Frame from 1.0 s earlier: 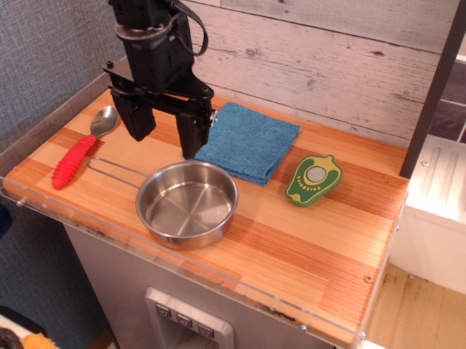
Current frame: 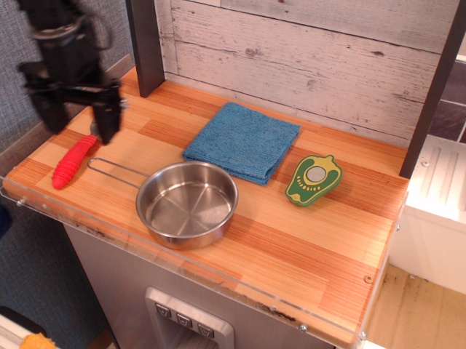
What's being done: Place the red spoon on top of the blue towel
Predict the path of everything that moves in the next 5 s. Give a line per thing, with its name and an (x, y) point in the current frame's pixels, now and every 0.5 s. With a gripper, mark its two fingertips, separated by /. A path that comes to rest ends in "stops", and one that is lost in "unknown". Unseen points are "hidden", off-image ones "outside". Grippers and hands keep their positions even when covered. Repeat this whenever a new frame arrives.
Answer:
red-handled spoon: (84, 147) (84, 147) (84, 147) (81, 142) (76, 133) (117, 87) (206, 97) (224, 119) (245, 130) (247, 139) (248, 140)
steel pan with wire handle: (185, 203) (185, 203) (186, 202) (186, 201) (186, 199) (186, 199) (186, 199) (183, 200) (169, 202) stops
black robot gripper: (58, 131)/(106, 142) (40, 143)/(87, 151) (37, 159)/(82, 167) (42, 159)/(79, 167) (48, 152)/(72, 159) (91, 109)/(115, 116) (178, 116)/(201, 125) (198, 136)/(221, 144) (220, 144)/(244, 153) (216, 144)/(253, 156) (181, 125)/(226, 138)

